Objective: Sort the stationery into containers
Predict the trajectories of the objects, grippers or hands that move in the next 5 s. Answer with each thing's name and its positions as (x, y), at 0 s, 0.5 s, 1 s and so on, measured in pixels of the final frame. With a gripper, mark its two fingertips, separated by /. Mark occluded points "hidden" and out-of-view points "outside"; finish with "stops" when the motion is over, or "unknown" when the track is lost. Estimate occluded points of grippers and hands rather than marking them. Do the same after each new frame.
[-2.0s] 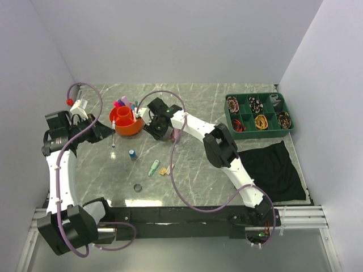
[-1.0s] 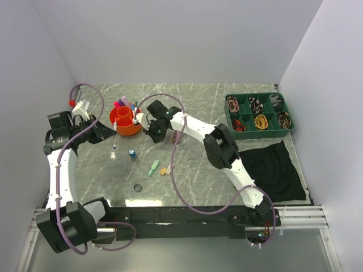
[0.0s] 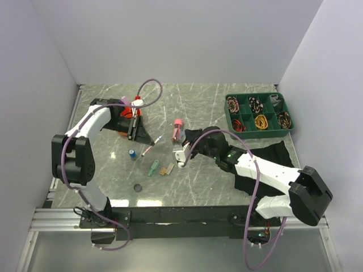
white pen with blue tip: (152, 146) (157, 147) (159, 146) (160, 145) stops
translucent blue pen cap: (183, 134) (177, 128) (176, 132) (176, 133) (176, 132) (175, 132) (173, 134) (172, 136) (171, 136) (170, 136) (168, 138)
robot's left gripper: (155, 144)/(155, 144) (161, 145)/(161, 145) (161, 144)/(161, 144) (161, 144)/(161, 144) (161, 144)/(161, 144) (161, 143)/(161, 143) (162, 142)/(162, 142) stops
robot's right gripper: (185, 132)/(185, 131) (180, 124)/(180, 123) (179, 130)/(179, 129) (179, 133)/(179, 132) (180, 130)/(179, 129) (179, 130)/(178, 129) (177, 131)/(177, 130) (174, 133)/(174, 132) (174, 133)/(173, 132) (174, 136)/(170, 131) (168, 137)/(167, 134)

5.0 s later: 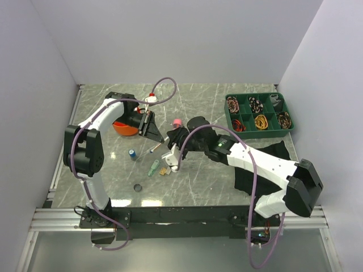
white pen with blue tip: (161, 143) (159, 142) (158, 141) (159, 140) (159, 139) (160, 138) (159, 139) (155, 135) (147, 125) (142, 114) (144, 107)
robot's left gripper: (164, 141)/(164, 141) (164, 141)/(164, 141) (164, 141)/(164, 141) (164, 141)/(164, 141) (165, 140)/(165, 140) (166, 138)/(166, 138) (165, 139)/(165, 139) (164, 139)/(164, 139) (159, 136)/(159, 136) (146, 114)/(146, 114) (145, 100)/(145, 101)
robot's right gripper: (169, 137)/(167, 134) (166, 135)/(165, 133) (166, 134)/(165, 132) (171, 134)/(168, 126) (169, 130)/(168, 128) (171, 128)/(170, 126) (168, 129)/(167, 127) (167, 130)/(166, 127) (178, 122)/(177, 113) (190, 79)/(200, 69) (159, 98)/(163, 95)

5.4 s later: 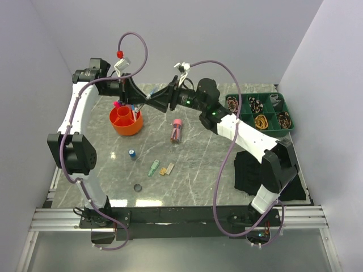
white pen with blue tip: (146, 100) (147, 100) (149, 100) (151, 100) (153, 100) (154, 100) (155, 101) (150, 100) (145, 99) stops
robot's left gripper: (150, 101)/(150, 101) (151, 100)/(151, 101) (152, 101)/(152, 102) (156, 103)/(156, 103) (156, 103)/(156, 103) (158, 103)/(158, 104) (159, 103)/(159, 104) (152, 101)/(152, 102) (150, 100)/(149, 101) stops
robot's right gripper: (147, 100)/(151, 95) (146, 96)/(151, 93) (151, 106)/(156, 101) (151, 103)/(154, 100) (150, 104)/(155, 98) (151, 101)/(156, 96) (152, 98)/(155, 95) (157, 91)/(159, 89) (158, 81)/(159, 80) (157, 83)/(158, 82) (153, 90)/(154, 89)

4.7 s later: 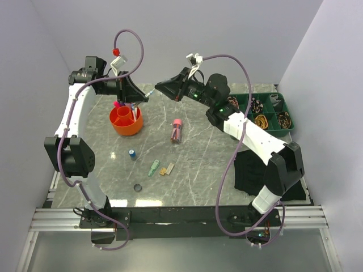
robot's right gripper: (156, 85)/(157, 84) (153, 90)/(154, 89) (153, 89)/(153, 88) (154, 88)/(155, 87) (157, 87)/(158, 87) (159, 89)/(159, 88) (159, 88)/(159, 88) (157, 88)/(157, 88) (151, 93)/(152, 92) (159, 83)/(159, 82) (154, 87)/(155, 86)

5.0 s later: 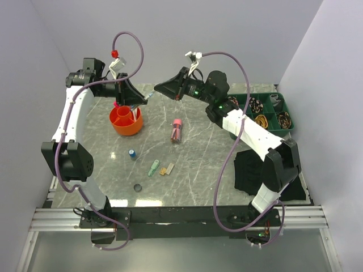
white pen with blue tip: (143, 101) (143, 101) (141, 100) (141, 100) (142, 100) (141, 99) (139, 100) (137, 103) stops
robot's left gripper: (147, 101)/(147, 102) (147, 100)/(147, 101) (146, 100)/(146, 100) (146, 100)/(146, 100) (146, 100)/(146, 100) (144, 97)/(144, 97) (144, 98)/(144, 99) (141, 100)/(141, 101) stops
robot's right gripper: (154, 87)/(155, 86) (153, 87)/(153, 86) (151, 87)/(152, 86) (151, 87)/(152, 86) (152, 87)/(153, 86) (155, 89)/(156, 89) (154, 78)/(155, 77) (165, 112)/(166, 111) (182, 148)/(182, 147) (184, 171)/(183, 171) (177, 166)/(179, 167)

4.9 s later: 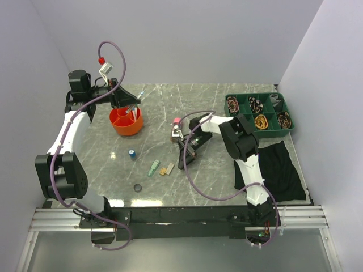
white pen with blue tip: (135, 103) (135, 104) (135, 106) (134, 110) (133, 113) (132, 114) (130, 113) (132, 118) (134, 126) (137, 134) (141, 135)
translucent blue pen cap: hidden hidden (169, 156) (169, 156) (169, 156) (169, 156) (169, 156) hidden hidden hidden (163, 113)
robot's left gripper: (140, 101)/(140, 101) (140, 99)/(140, 100) (140, 105)/(140, 105) (140, 110)/(140, 111) (139, 113)/(139, 113) (136, 112)/(136, 112) (135, 111)/(135, 111) (134, 111)/(135, 112) (135, 119)/(135, 119) (142, 133)/(143, 133) (147, 134)/(147, 134)
robot's right gripper: (179, 168)/(180, 169) (180, 167)/(184, 169) (185, 133)/(185, 123) (178, 146)/(176, 138) (173, 154)/(170, 149) (173, 158)/(169, 153) (173, 158)/(169, 153) (172, 160)/(170, 156) (173, 153)/(172, 151) (176, 119)/(176, 117) (168, 113)/(167, 111)

